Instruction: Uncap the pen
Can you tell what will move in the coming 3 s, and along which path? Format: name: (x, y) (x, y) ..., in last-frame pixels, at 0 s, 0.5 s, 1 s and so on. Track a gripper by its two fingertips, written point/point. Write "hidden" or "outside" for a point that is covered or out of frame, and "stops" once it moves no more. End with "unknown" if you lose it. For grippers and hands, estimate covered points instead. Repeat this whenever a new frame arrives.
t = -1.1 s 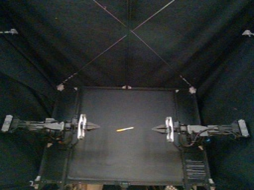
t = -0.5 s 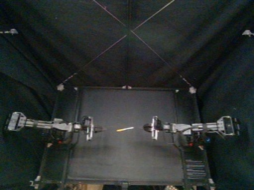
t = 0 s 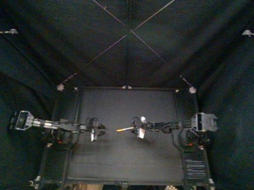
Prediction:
left gripper: (109, 130)/(109, 131) (110, 129)/(110, 133) (112, 126)/(111, 134) (115, 125)/(114, 133) (118, 126)/(117, 133) (119, 128)/(119, 133) (120, 129)/(120, 132)
right gripper: (131, 124)/(131, 132) (129, 125)/(129, 130) (128, 126)/(128, 128) (127, 127)/(127, 129) (126, 129)/(126, 131) stops

